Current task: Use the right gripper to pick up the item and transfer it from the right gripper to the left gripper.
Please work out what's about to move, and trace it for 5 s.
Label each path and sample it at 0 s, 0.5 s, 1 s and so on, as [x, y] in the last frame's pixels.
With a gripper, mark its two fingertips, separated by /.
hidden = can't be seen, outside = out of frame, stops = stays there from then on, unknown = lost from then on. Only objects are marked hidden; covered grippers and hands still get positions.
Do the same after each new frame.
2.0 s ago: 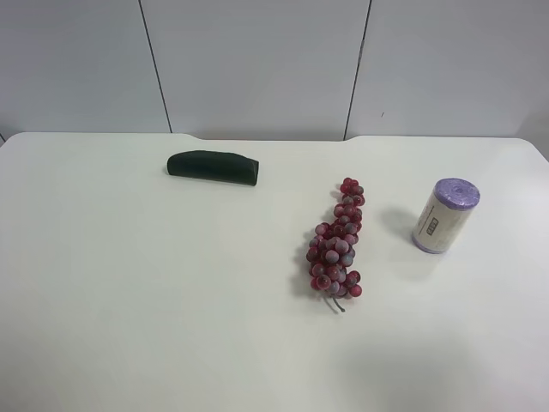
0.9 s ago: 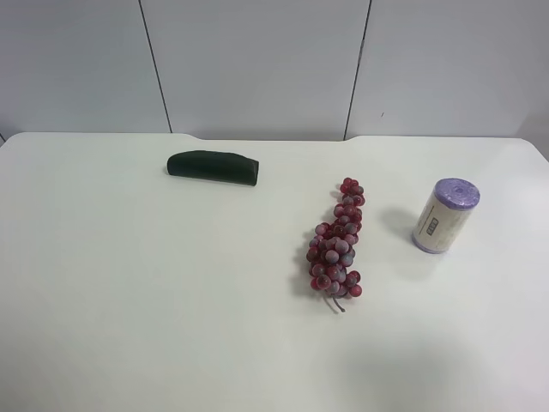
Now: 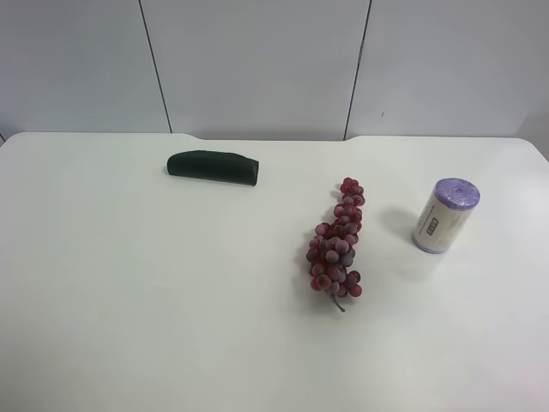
cream roll with purple ends: [446, 215] [446, 215] [446, 215] [446, 215] [446, 215] [446, 215] [446, 215] [446, 208] [446, 182] [402, 176] [329, 191]
right gripper: outside [505, 141]/[547, 142] [452, 158]/[532, 159] [442, 178]/[514, 177] [431, 198]/[496, 196] [421, 218]/[478, 215] [430, 218]/[472, 215] [431, 211]/[473, 209] [431, 182]/[476, 183] [389, 178]/[429, 174] [321, 198]/[351, 185]

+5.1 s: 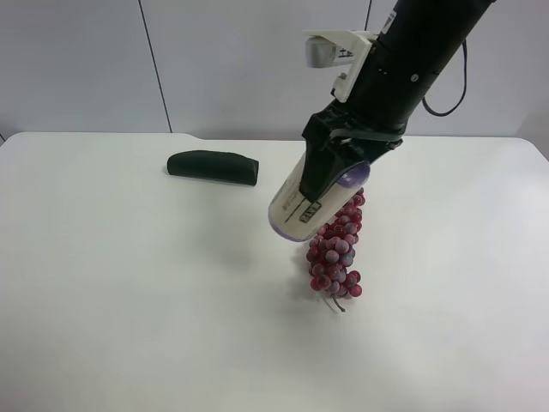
cream roll with purple ends: [317, 194] [258, 196] [232, 189] [206, 183] [178, 184] [149, 184] [140, 183] [140, 182] [138, 188] [139, 188] [142, 182]
left gripper: outside outside outside outside outside [152, 256]/[124, 149] [155, 256]/[127, 151] [154, 247]/[129, 161] [148, 245]/[126, 174] [147, 246]/[125, 176] [151, 240]/[129, 170]
right gripper: [310, 201]/[339, 186] [251, 205]/[274, 185] [224, 199]/[242, 176] [199, 189]/[215, 165] [168, 192]/[187, 166] [137, 195]/[159, 166] [126, 193]/[149, 165] [124, 193]/[148, 164] [122, 202]/[162, 170] [135, 219]/[197, 182] [200, 221]/[256, 177]

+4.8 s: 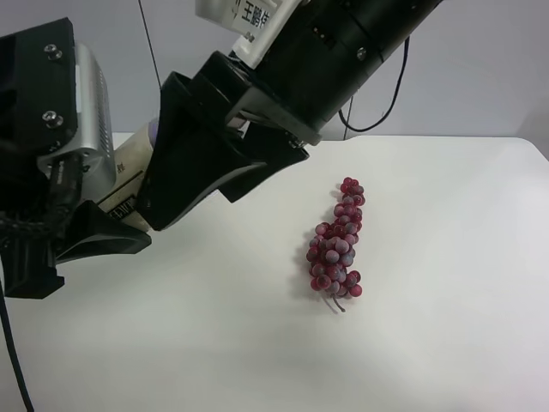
cream roll with purple ends: [142, 182] [142, 182] [142, 182] [142, 182] [142, 182] [142, 182] [143, 182] [146, 183] [149, 185] [145, 192] [135, 204]
left gripper: [151, 240]/[129, 170] [151, 240]/[129, 170] [151, 240]/[129, 170] [151, 240]/[129, 170] [151, 240]/[129, 170] [151, 240]/[129, 170] [151, 240]/[128, 171] [154, 239]/[125, 179] [157, 238]/[122, 187] [154, 238]/[117, 197] [147, 240]/[111, 209]
right gripper: [153, 228]/[220, 189] [252, 210]/[298, 162] [369, 127]/[425, 83] [477, 268]/[526, 188] [489, 410]/[523, 385] outside outside outside outside outside outside

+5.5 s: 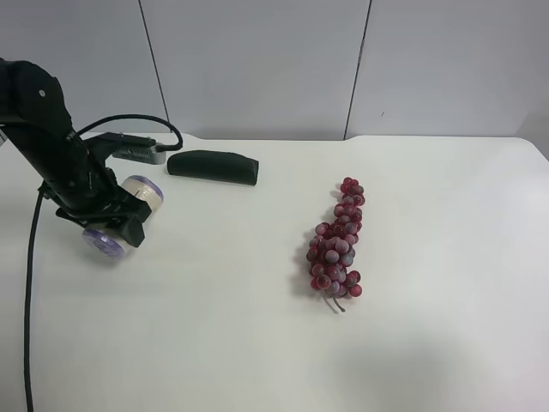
cream roll with purple ends: [124, 217] [133, 222] [140, 225] [146, 223] stops
left gripper: [140, 243]/[105, 221] [147, 245]/[110, 227] [155, 240]/[104, 229] [147, 231]/[88, 219] [90, 201]/[31, 187] [8, 176]/[0, 163] outside outside outside outside outside

